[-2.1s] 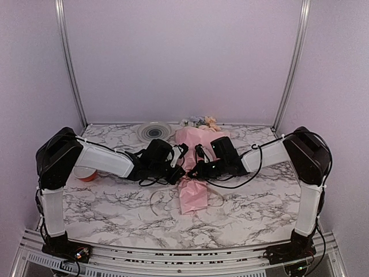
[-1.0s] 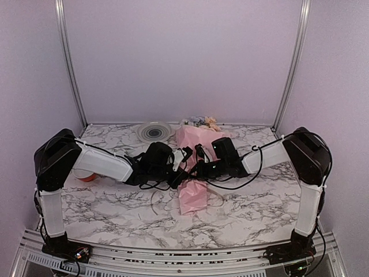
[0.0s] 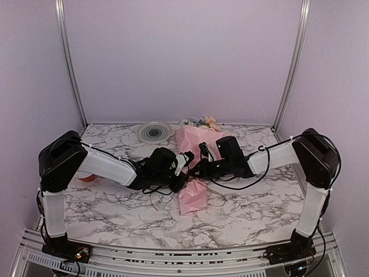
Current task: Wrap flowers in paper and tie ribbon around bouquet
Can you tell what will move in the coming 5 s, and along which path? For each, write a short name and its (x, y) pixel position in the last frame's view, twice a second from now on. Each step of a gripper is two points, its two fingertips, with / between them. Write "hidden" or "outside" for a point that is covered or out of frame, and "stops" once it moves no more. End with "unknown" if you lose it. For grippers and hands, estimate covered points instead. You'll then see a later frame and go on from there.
robot's left gripper: (187, 178)/(187, 178) (183, 176)/(183, 176) (182, 175)/(182, 175) (181, 174)/(181, 174) stops
robot's right gripper: (190, 173)/(192, 173) (197, 166)/(200, 166) (189, 164)/(190, 164) (187, 169)/(189, 169) (188, 169)/(190, 169) (188, 169)/(190, 168) (187, 170)/(187, 170) (188, 172)/(188, 172) (187, 178)/(187, 178) (187, 173)/(188, 172) (185, 169)/(188, 168)

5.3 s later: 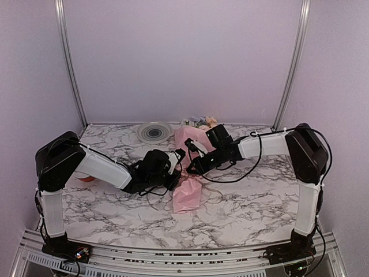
robot's left gripper: (179, 173)/(179, 174) (178, 172)/(181, 175) (178, 170)/(182, 173) (177, 169)/(182, 172) (177, 168)/(182, 171) (177, 168)/(182, 171) (177, 169)/(184, 174) (173, 159)/(177, 162) (175, 170)/(178, 172) (177, 170)/(179, 171) (178, 171)/(178, 171)

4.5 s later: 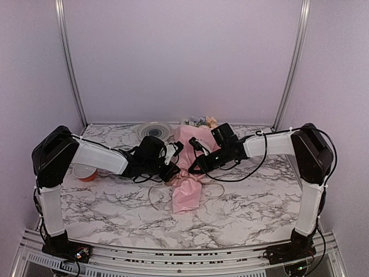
robot's left gripper: (177, 169)/(179, 171) (178, 171)/(178, 171) (178, 173)/(178, 173) (179, 171)/(179, 171) (180, 173)/(180, 173) (181, 176)/(182, 176) (181, 181)/(181, 181) stops
robot's right gripper: (189, 171)/(191, 171) (189, 175)/(190, 175) (190, 178)/(190, 178) (187, 179)/(187, 179) (182, 177)/(182, 177) (182, 175)/(182, 175) (184, 178)/(184, 178) (188, 173)/(189, 173) (182, 163)/(182, 162) (180, 170)/(182, 170) (180, 174)/(182, 173)

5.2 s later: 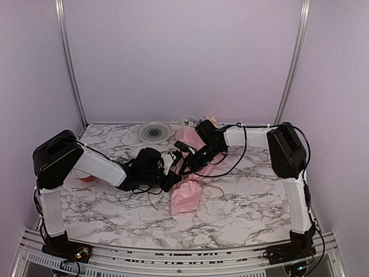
robot's left gripper: (181, 179)/(181, 179) (181, 181)/(181, 181) (181, 178)/(182, 179) (176, 169)/(182, 174) (168, 185)/(174, 189) (174, 189)/(174, 189) (172, 186)/(173, 186) stops
robot's right gripper: (180, 175)/(181, 174) (181, 172)/(181, 172) (182, 168)/(182, 168) (183, 167)/(183, 167) (184, 167)/(184, 167) (185, 168)/(185, 168) (187, 165)/(187, 165) (186, 163)/(188, 163) (182, 158)/(184, 157) (186, 168)/(187, 167) (185, 170)/(187, 168)

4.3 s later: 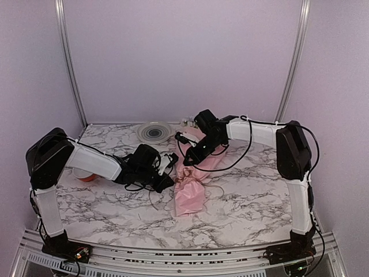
tan ribbon: (186, 184) (186, 185) (186, 186) (186, 185) (187, 184) (189, 184) (189, 185) (191, 185) stops
robot's left gripper: (173, 184)/(173, 184) (173, 184)/(173, 184) (173, 184)/(173, 184) (173, 185)/(173, 185) (172, 184)/(172, 184) (170, 186)/(170, 186) (166, 185)/(166, 185) (167, 185)/(167, 185) (167, 185)/(167, 185) (167, 185)/(167, 185) (169, 190)/(169, 190)
robot's right gripper: (185, 165)/(186, 164) (186, 169)/(187, 168) (187, 174)/(188, 173) (187, 171)/(187, 171) (193, 164)/(193, 164) (200, 164)/(200, 164) (218, 180)/(218, 180) (228, 184)/(228, 184) (230, 184)/(230, 184) (230, 184)/(230, 184) (234, 182)/(236, 183)

